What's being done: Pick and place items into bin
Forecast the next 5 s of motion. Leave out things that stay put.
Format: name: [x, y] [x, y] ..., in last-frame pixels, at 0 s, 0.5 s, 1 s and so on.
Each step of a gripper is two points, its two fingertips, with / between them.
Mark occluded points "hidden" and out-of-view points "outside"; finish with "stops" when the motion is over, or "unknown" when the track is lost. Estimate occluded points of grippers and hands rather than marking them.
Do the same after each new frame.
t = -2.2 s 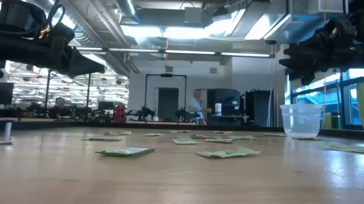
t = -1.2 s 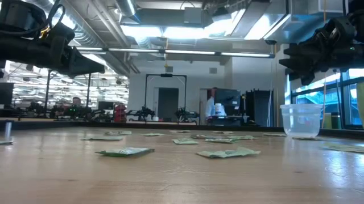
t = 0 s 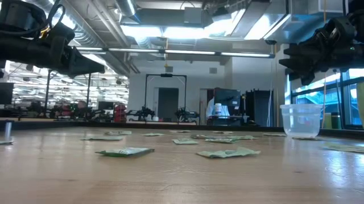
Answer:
robot's right gripper: [283, 53]/[279, 62] [283, 53]/[279, 62] [283, 53]/[279, 62] [283, 53]/[279, 62] [283, 53]/[279, 62] [287, 26]/[281, 35] [289, 52]/[291, 60] [306, 91]/[315, 93] [306, 114]/[318, 113] [318, 139]/[326, 138] [322, 142]/[327, 142]

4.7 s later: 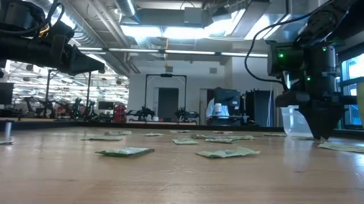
green sachet: [308, 139] [311, 138] [304, 130] [286, 89] [295, 88] [297, 106] [297, 114] [298, 129] [298, 133] stops
robot's right gripper: [320, 142]/[328, 141] [324, 142]/[327, 142] [317, 134]/[318, 134] [285, 88]/[285, 88] [306, 82]/[306, 82] [302, 106]/[302, 106] [303, 108]/[303, 108] [294, 101]/[301, 100] [248, 79]/[251, 80] [255, 113]/[257, 113] [262, 128]/[264, 127]

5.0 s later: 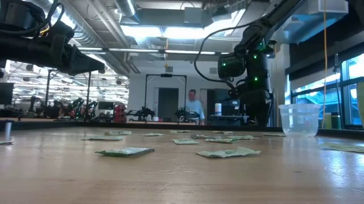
green sachet: [275, 134] [275, 134] [275, 134] [275, 134] [275, 134] [275, 134] [275, 134] [275, 134] [274, 133] [265, 129] [264, 105]
robot's right gripper: [262, 128]/[264, 127] [262, 129]/[264, 127] [263, 128]/[264, 128] [266, 128]/[267, 127] [266, 128]/[267, 128] [264, 129]/[265, 128] [261, 129]/[262, 127] [267, 136]/[269, 134] [269, 137]/[270, 136] [261, 133]/[261, 132] [259, 108]/[259, 108]

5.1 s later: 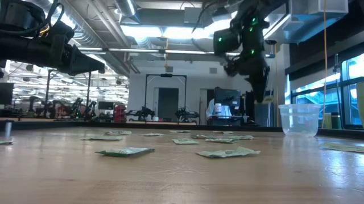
green sachet: [264, 100] [282, 84] [295, 97] [300, 117] [301, 128] [301, 131] stops
robot's right gripper: [260, 102]/[260, 102] [275, 75]/[275, 75] [296, 103]/[296, 103] [293, 112]/[294, 112] [291, 109]/[296, 108] [257, 78]/[261, 80] [230, 83]/[233, 84] [230, 118]/[233, 118] [226, 126]/[230, 126] [230, 136]/[234, 135] [233, 135]/[234, 135]

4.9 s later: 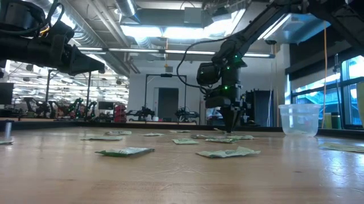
green sachet: [224, 131] [235, 115] [271, 70] [292, 83] [300, 107] [299, 121] [297, 130] stops
robot's left gripper: [104, 68]/[104, 66] [104, 68]/[104, 66] [104, 68]/[104, 66] [104, 68]/[104, 66] [104, 68]/[104, 66] [104, 68]/[104, 66] [104, 67]/[104, 66] [97, 23]/[94, 20] [109, 27]/[99, 20] [55, 67]/[39, 59] [23, 120]/[3, 118]
robot's right gripper: [233, 136]/[234, 136] [239, 115]/[240, 115] [275, 72]/[276, 72] [298, 84]/[298, 84] [306, 104]/[306, 104] [303, 105]/[308, 104] [245, 66]/[249, 68] [225, 57]/[227, 60] stops

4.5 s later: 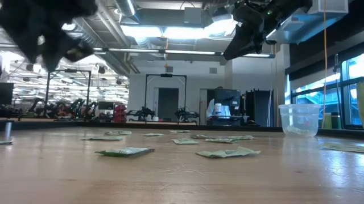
green sachet: [1, 142] [2, 142] [2, 141] [4, 139] [23, 116] hidden hidden hidden hidden hidden hidden
robot's left gripper: [49, 72]/[33, 64] [22, 122]/[2, 120] [5, 147]/outside outside [26, 123]/[25, 123] [129, 21]/[129, 21] outside outside outside outside outside
robot's right gripper: [224, 57]/[226, 59] [224, 57]/[226, 59] [224, 57]/[226, 59] [224, 57]/[226, 59] [224, 57]/[226, 59] [222, 54]/[223, 56] [202, 27]/[200, 32] [170, 7]/[167, 14] [140, 4]/[138, 12] outside outside

